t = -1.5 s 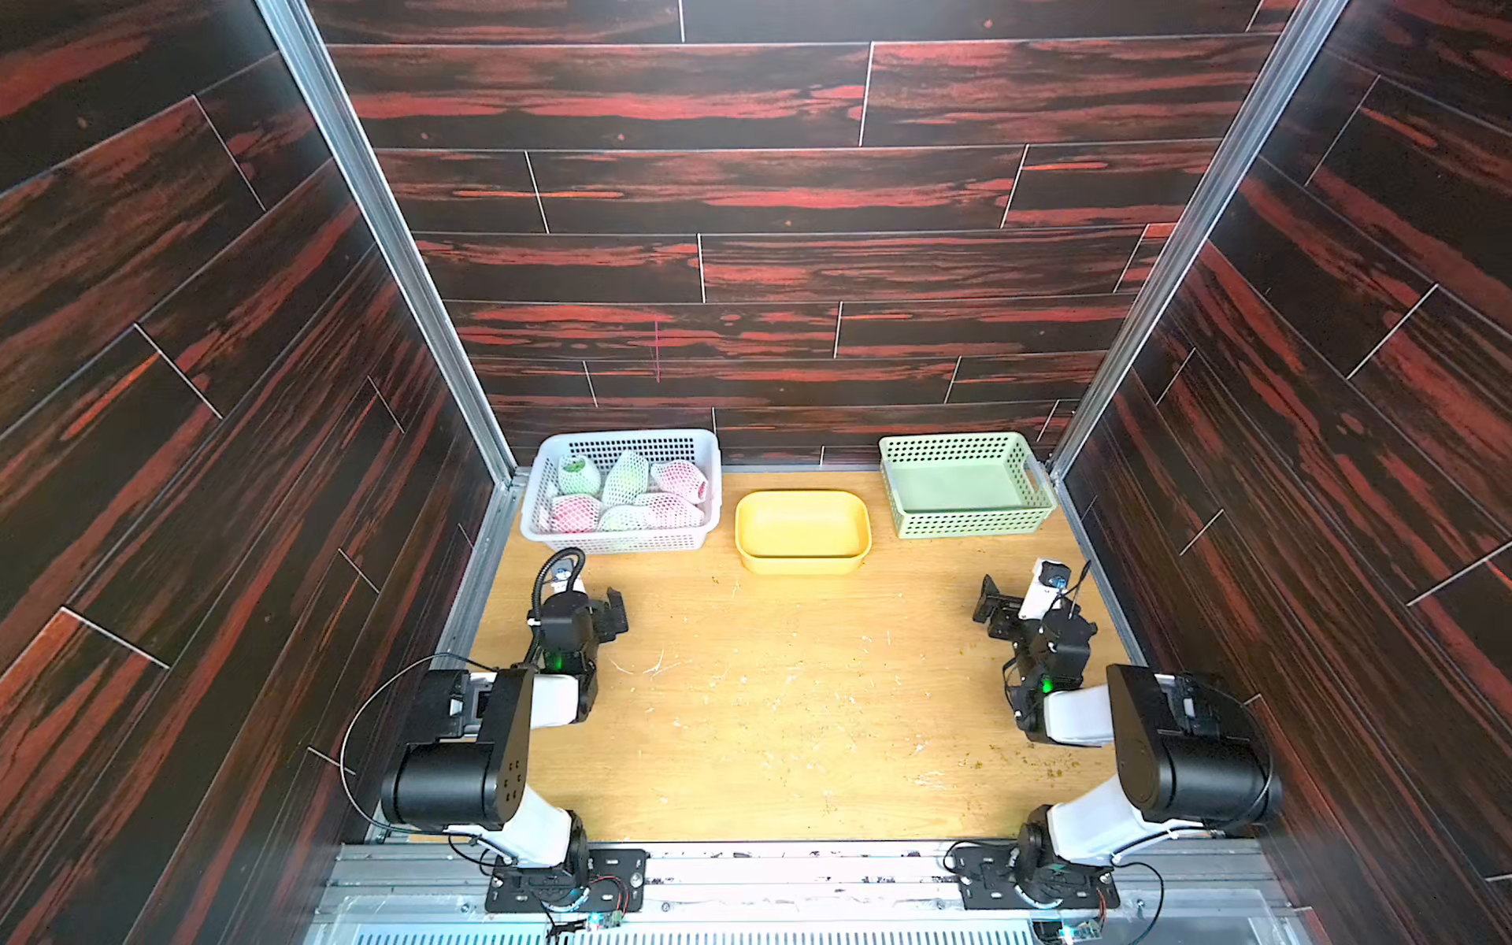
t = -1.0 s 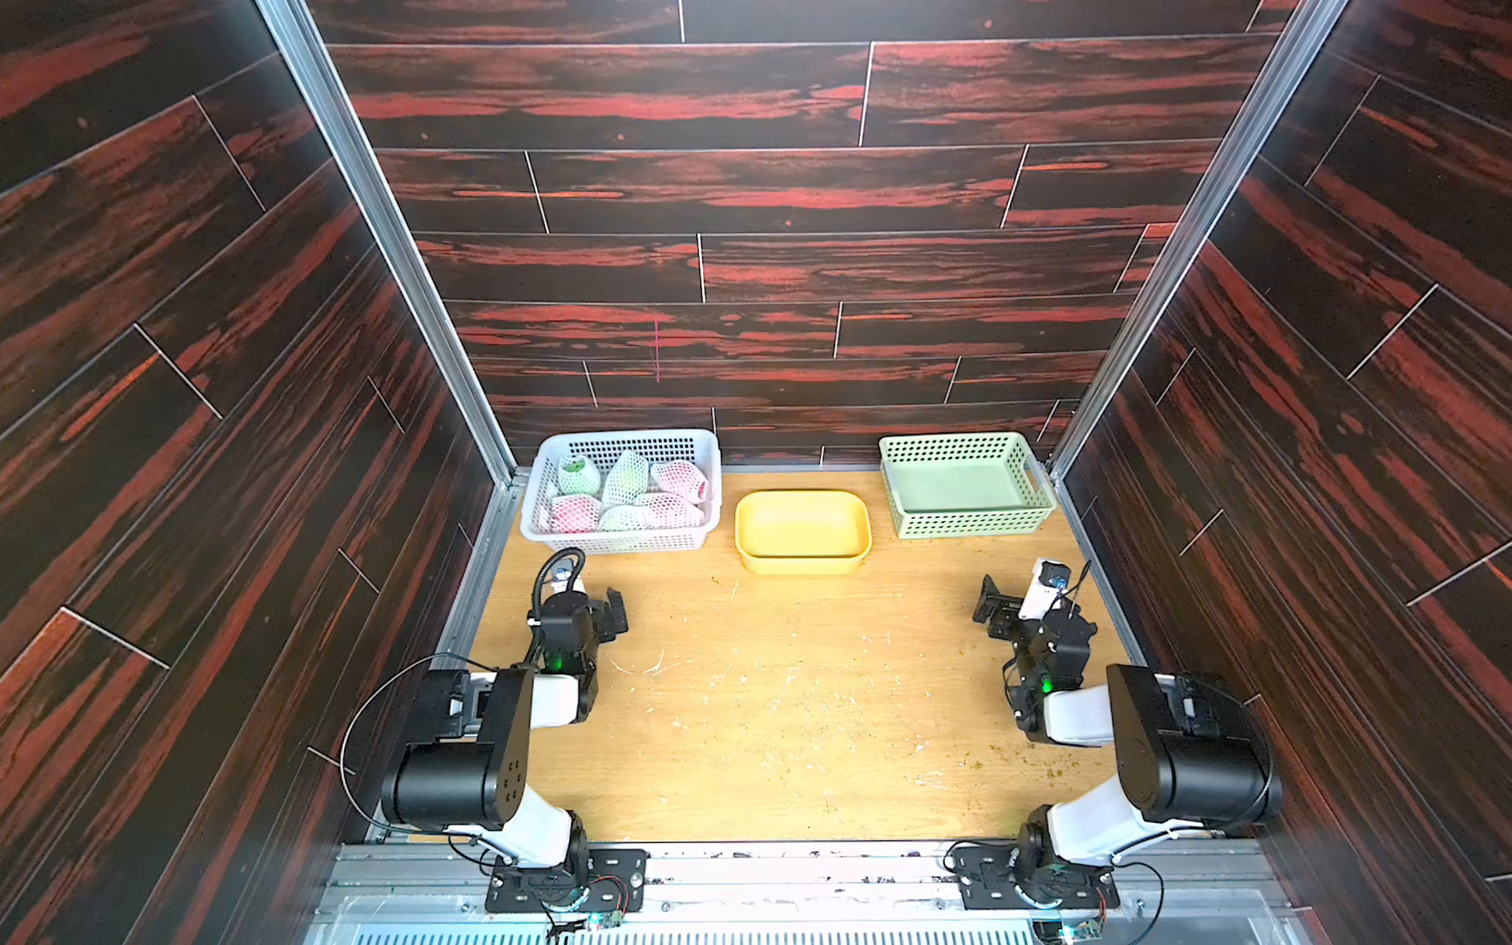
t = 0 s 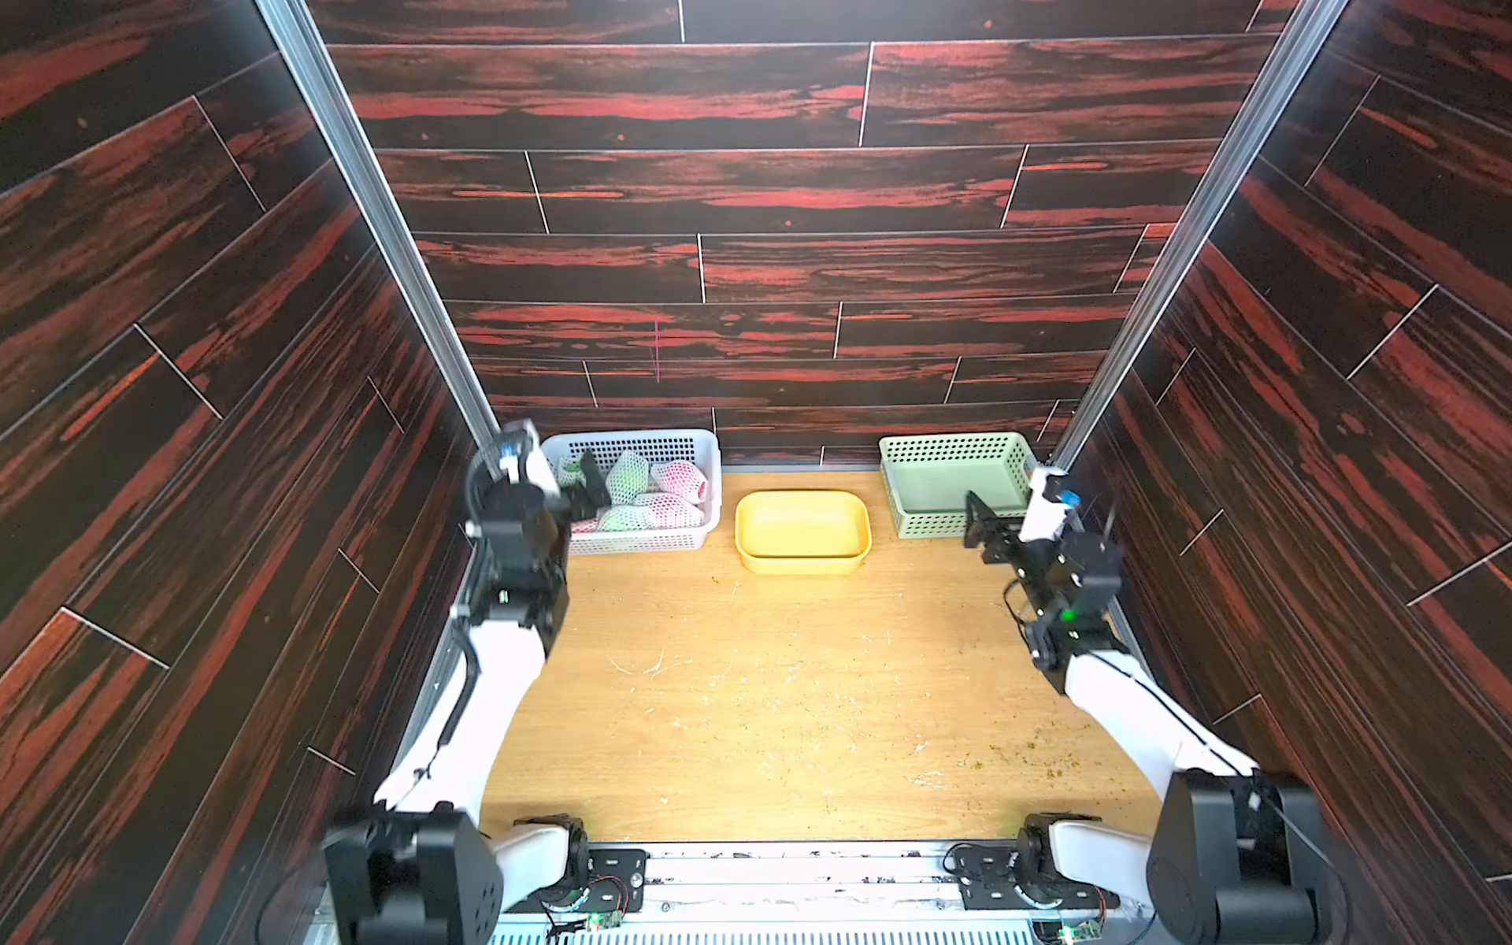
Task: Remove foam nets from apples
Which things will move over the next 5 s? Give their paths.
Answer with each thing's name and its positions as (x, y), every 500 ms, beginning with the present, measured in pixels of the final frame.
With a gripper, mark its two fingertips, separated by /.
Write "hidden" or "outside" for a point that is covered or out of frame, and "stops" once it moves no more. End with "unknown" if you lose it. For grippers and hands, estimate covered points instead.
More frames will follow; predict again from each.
robot's left gripper: (525, 465)/(591, 452) (598, 444)/(649, 437) (624, 461)/(670, 460) (612, 459)/(660, 457) (600, 473)/(647, 469) (606, 476)/(649, 471) (605, 487)/(649, 482) (609, 487)/(649, 481) (614, 486)/(644, 481) (613, 482)/(643, 478) (603, 451)/(635, 448)
robot's right gripper: (966, 494)/(1023, 493) (896, 523)/(945, 514) (876, 531)/(924, 516) (869, 534)/(917, 517) (859, 539)/(905, 519) stops

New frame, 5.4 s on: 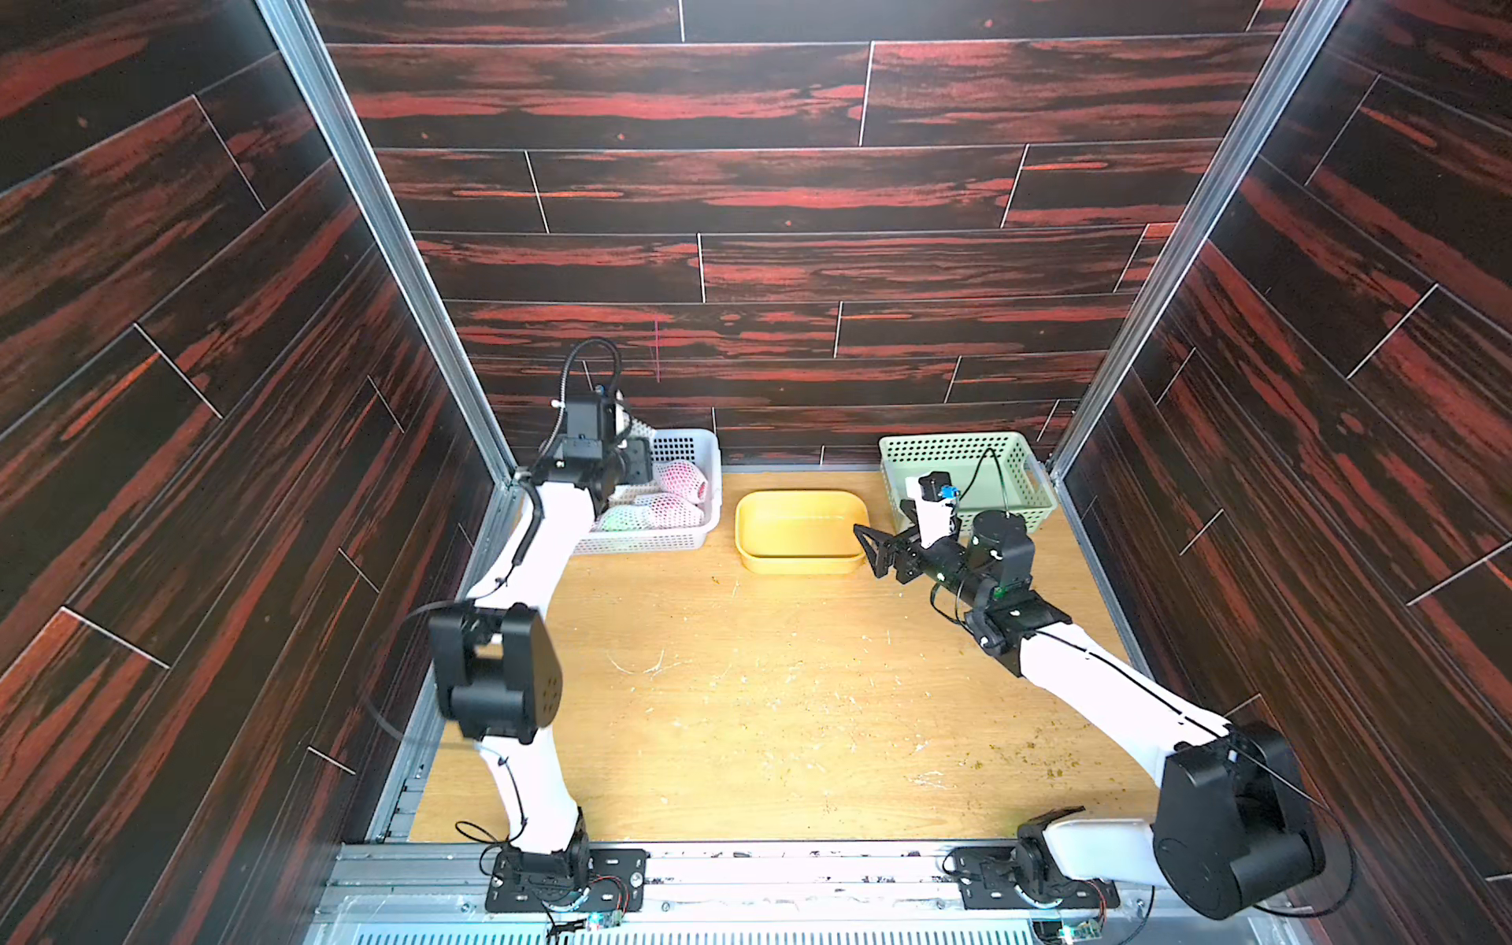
white foam net: (631, 444) (735, 548) (804, 632) (809, 637) (810, 642) (805, 646) (791, 641) (786, 653) (787, 695) (804, 722) (816, 722)
green apple: hidden (730, 554) (797, 636) (802, 640) (805, 644) (804, 647) (792, 638) (788, 647) (789, 688) (808, 713) (820, 713)
robot's left gripper: (613, 456)/(649, 454) (729, 584)/(763, 598) (783, 637)/(815, 660) (778, 633)/(817, 664) (757, 634)/(797, 655) (775, 652)/(796, 663) (777, 651)/(780, 652) (782, 633)/(786, 634) (764, 651)/(789, 655) (734, 646)/(767, 656) (773, 660)/(805, 679)
robot's right gripper: (854, 528)/(899, 505) (860, 567)/(901, 546) (861, 600)/(900, 582) (858, 600)/(897, 582) (854, 601)/(891, 581) (852, 594)/(889, 575) (849, 589)/(886, 569) (846, 586)/(883, 568) (842, 593)/(879, 575) (831, 599)/(865, 584) (832, 640)/(866, 649)

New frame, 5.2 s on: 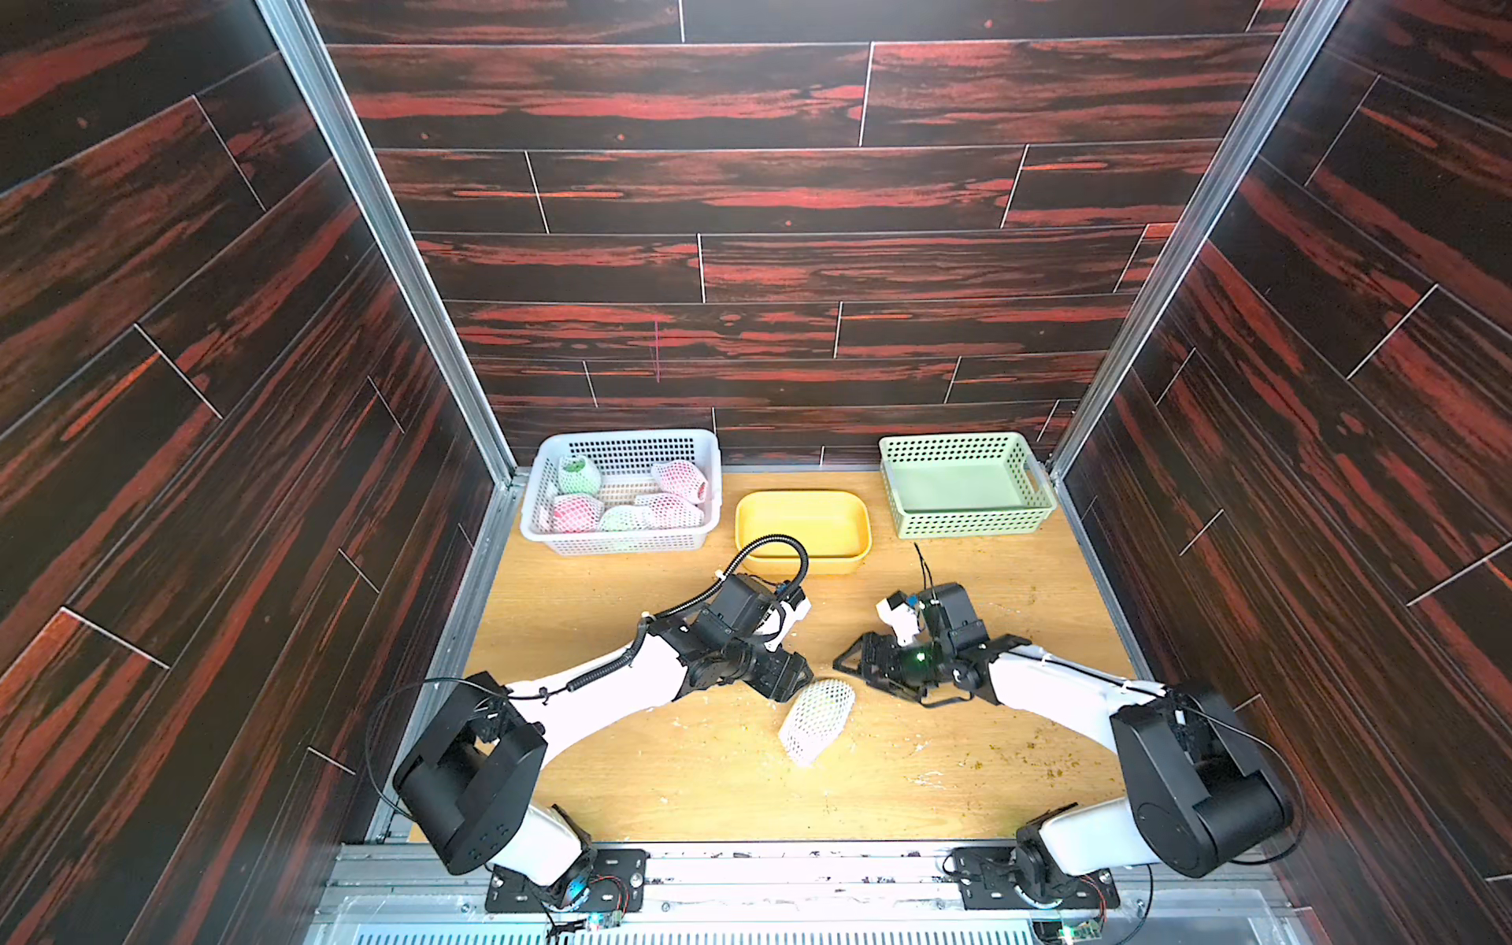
white foam net: (817, 721) (815, 721) (811, 720) (809, 718) (814, 716) (813, 718) (813, 720) (815, 701) (820, 647) (824, 632) (853, 532)
green apple: (820, 711) (818, 711) (813, 712) (811, 708) (815, 706) (814, 708) (813, 711) (815, 699) (820, 657) (824, 663) (834, 668)
robot's left gripper: (780, 658)/(811, 679) (781, 679)/(810, 702) (780, 682)/(808, 705) (779, 673)/(808, 697) (777, 673)/(806, 698) (779, 673)/(807, 697) (777, 674)/(805, 699) (763, 659)/(795, 684) (730, 614)/(767, 631) (728, 604)/(766, 620) (728, 594)/(767, 611)
robot's right gripper: (834, 667)/(867, 684) (831, 677)/(854, 706) (821, 681)/(843, 709) (824, 675)/(834, 687) (816, 661)/(844, 683) (814, 663)/(848, 687) (802, 676)/(823, 691) (804, 669)/(809, 671) (813, 621)/(815, 620) (820, 618)/(822, 616) (849, 497)/(851, 496)

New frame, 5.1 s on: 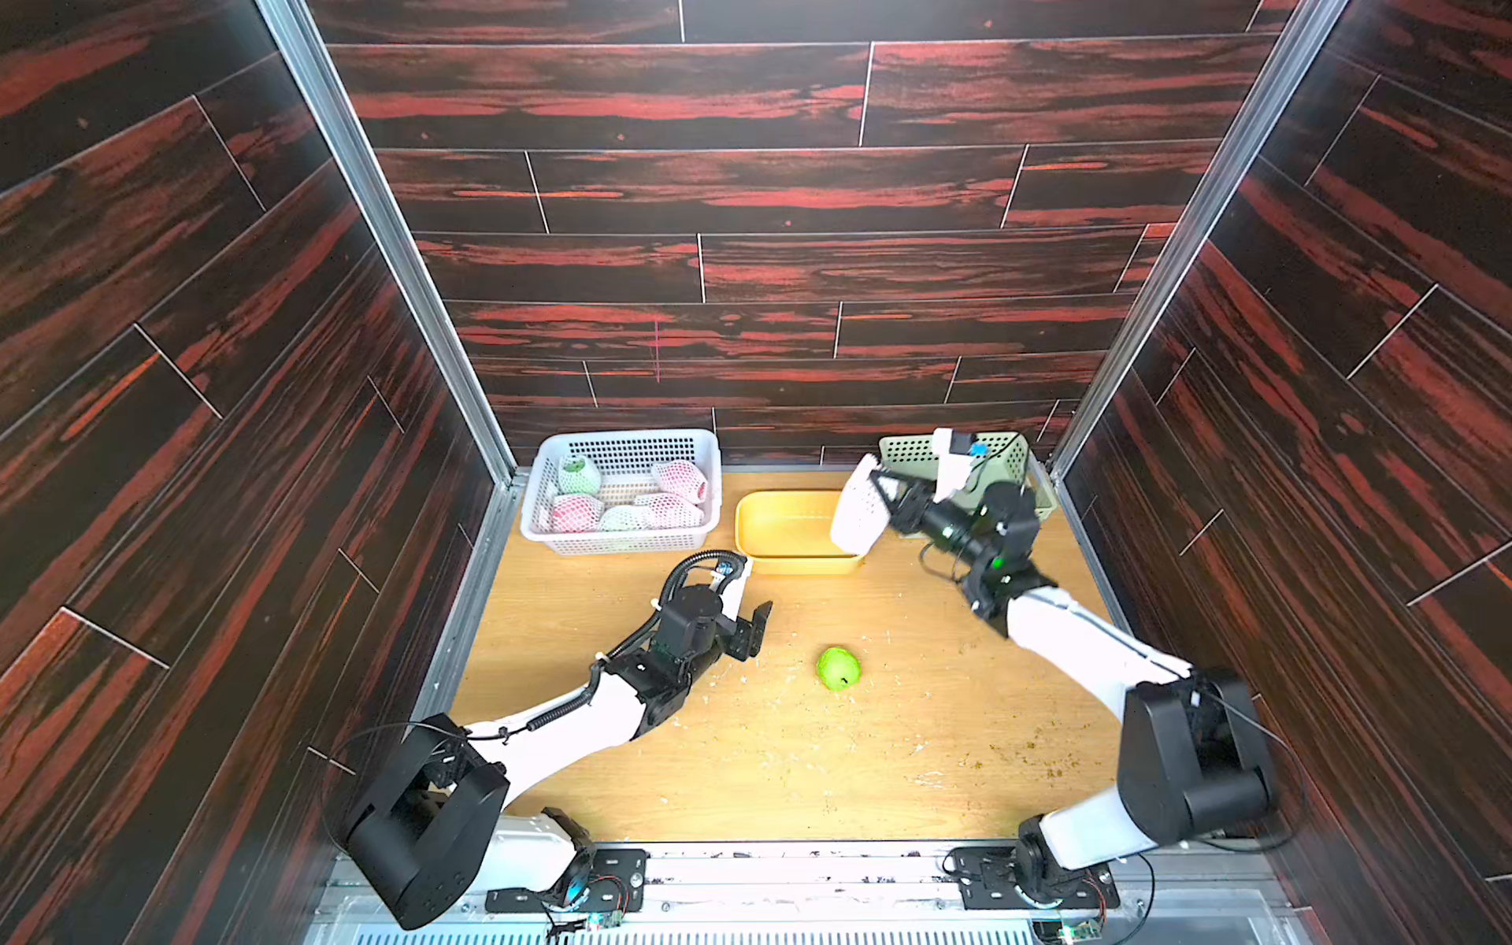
white foam net: (860, 508) (850, 514) (830, 528) (826, 536) (833, 536) stops
green apple: (836, 669) (835, 669) (834, 669) (834, 669) (834, 669) (834, 669) (834, 668) (839, 656) (852, 618) (881, 556) (933, 457)
robot's left gripper: (730, 587)/(770, 605) (738, 573)/(779, 591) (736, 572)/(778, 590) (738, 575)/(780, 594) (742, 574)/(784, 594) (728, 613)/(776, 645) (727, 647)/(775, 679) (725, 644)/(774, 675) (715, 626)/(767, 655) (716, 560)/(769, 585) (729, 499)/(783, 516)
robot's right gripper: (872, 473)/(874, 473) (842, 467)/(843, 468) (818, 472)/(832, 484) (822, 505)/(850, 517) (831, 485)/(867, 494) (810, 640)/(850, 626) (814, 666)/(852, 656) (818, 661)/(846, 654) (825, 625)/(849, 619) (875, 549)/(894, 549) (927, 435)/(949, 443)

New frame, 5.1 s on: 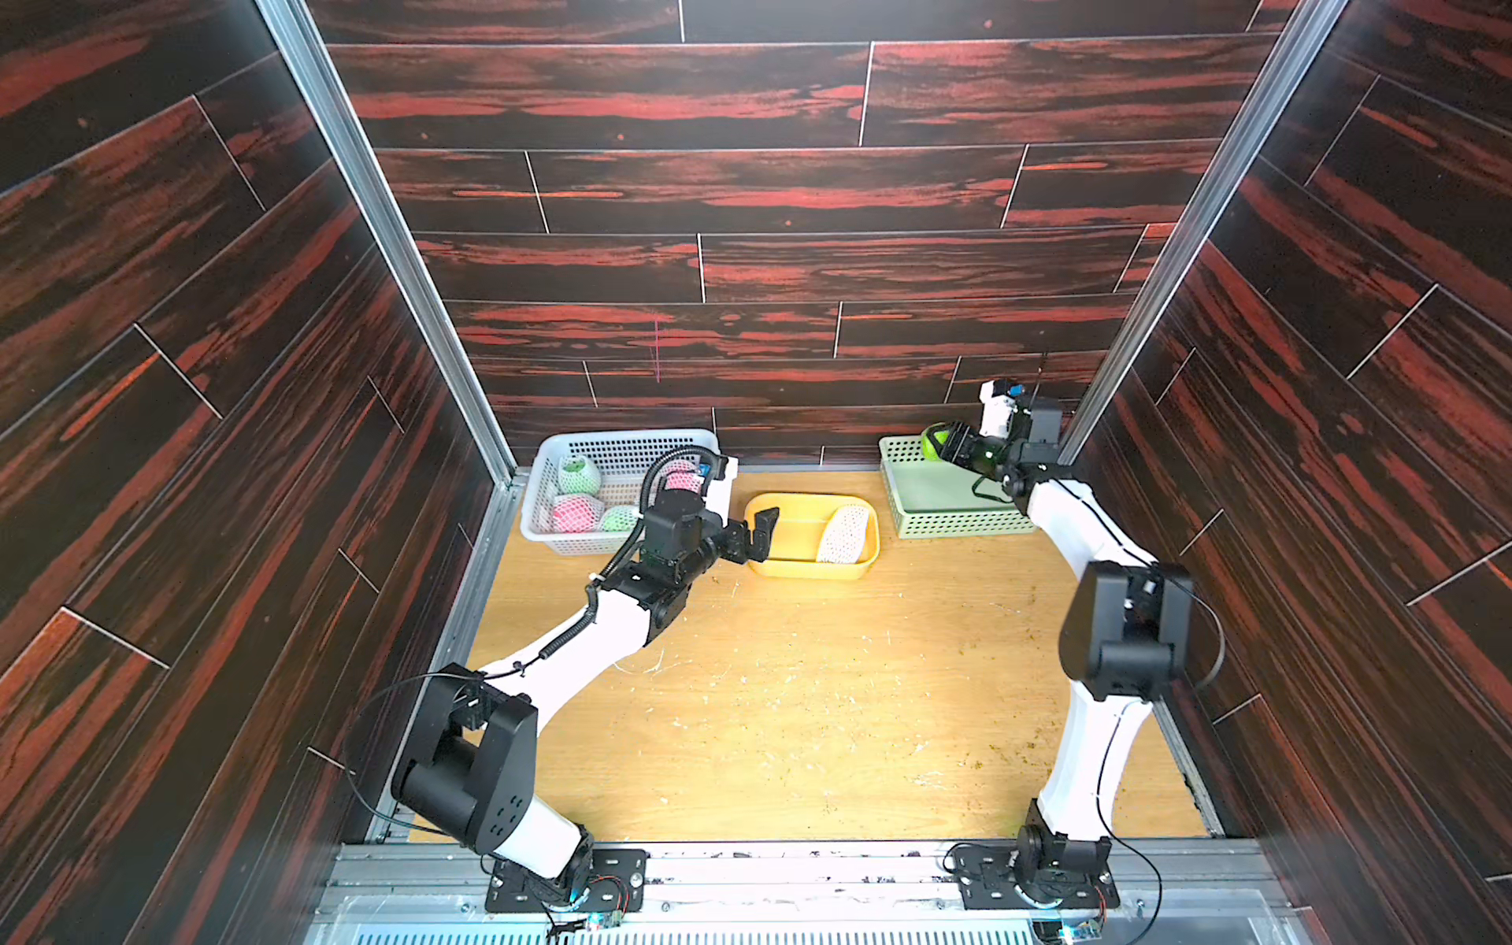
green apple: (940, 444) (917, 452) (910, 467) (907, 473) (903, 470) (903, 470) (903, 470) (903, 470) hidden hidden hidden
robot's left gripper: (721, 497)/(775, 511) (689, 493)/(744, 496) (655, 483)/(708, 481) (619, 463)/(673, 461) (564, 465)/(618, 459) (541, 474)/(592, 465) (545, 479)/(594, 471) (553, 480)/(599, 472) (556, 484)/(602, 476) (558, 467)/(599, 459) (561, 474)/(606, 464)
robot's right gripper: (930, 431)/(953, 440) (910, 446)/(930, 456) (902, 448)/(923, 459) (897, 443)/(926, 459) (875, 376)/(910, 381) (834, 498)/(856, 495) (823, 524)/(842, 513) stops

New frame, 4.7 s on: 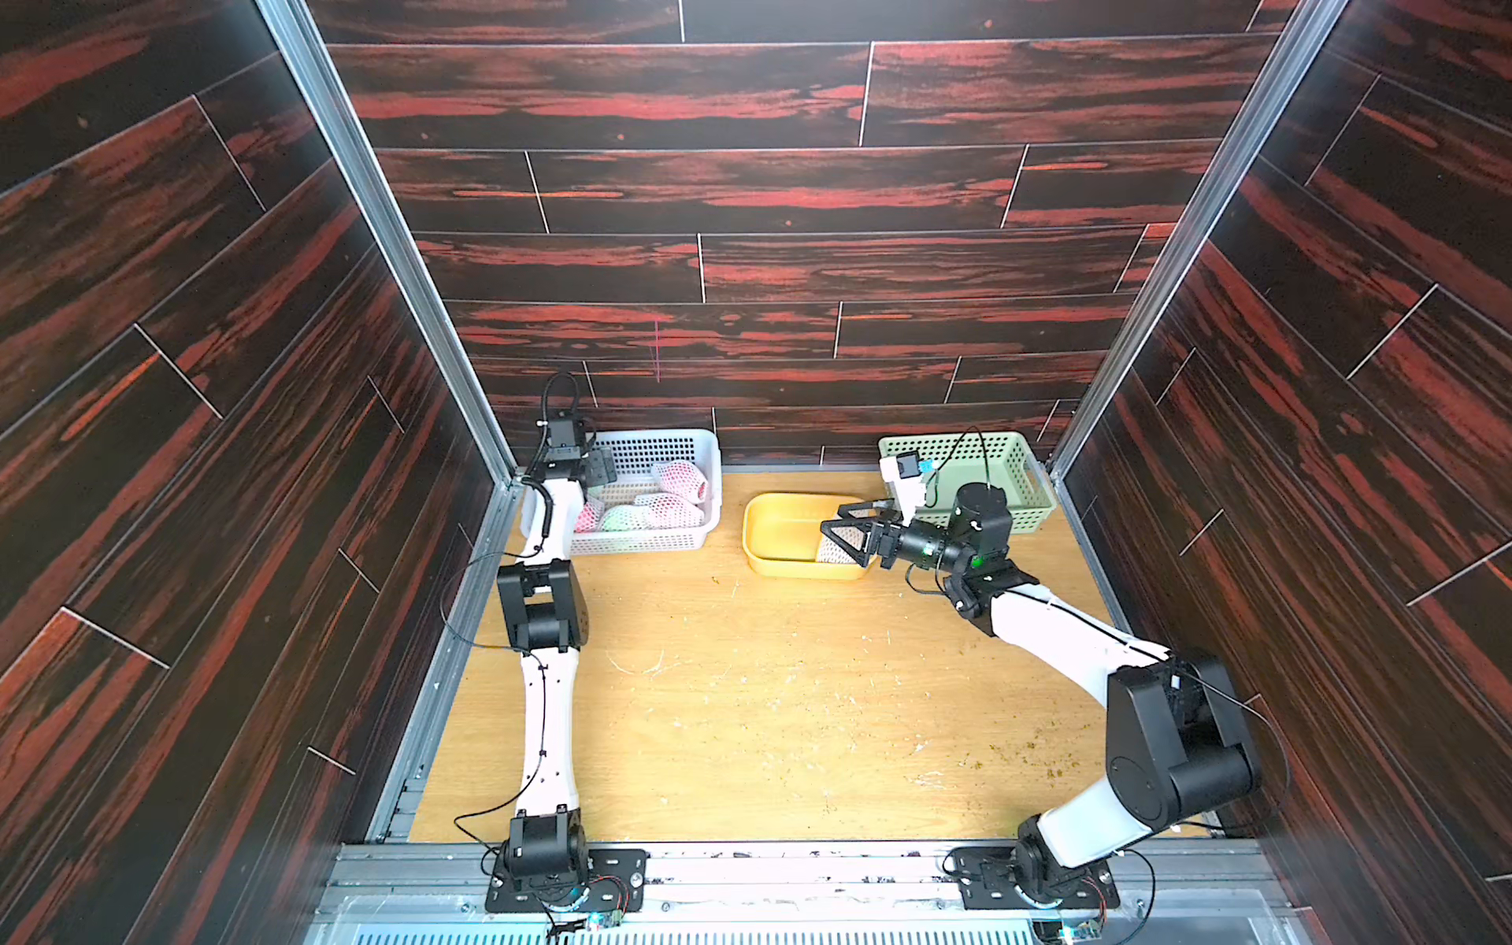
green apple in white foam net: hidden hidden hidden hidden hidden (583, 465) (647, 518) (712, 570) (758, 629) (774, 657) (775, 658)
robot's left gripper: (560, 472)/(603, 463) (564, 473)/(604, 464) (564, 475)/(607, 467) (570, 478)/(604, 472) (569, 477)/(603, 472) (567, 448)/(603, 443) (592, 453)/(630, 451) (673, 521)/(715, 525) (751, 625)/(787, 645) (757, 624)/(805, 654) (745, 582)/(802, 608)
robot's right gripper: (822, 526)/(838, 511) (822, 525)/(838, 511) (823, 524)/(838, 510) (823, 522)/(837, 508) (824, 523)/(839, 508) (824, 523)/(841, 508) (828, 519)/(844, 502) (839, 553)/(857, 534) (856, 607)/(883, 586) stops

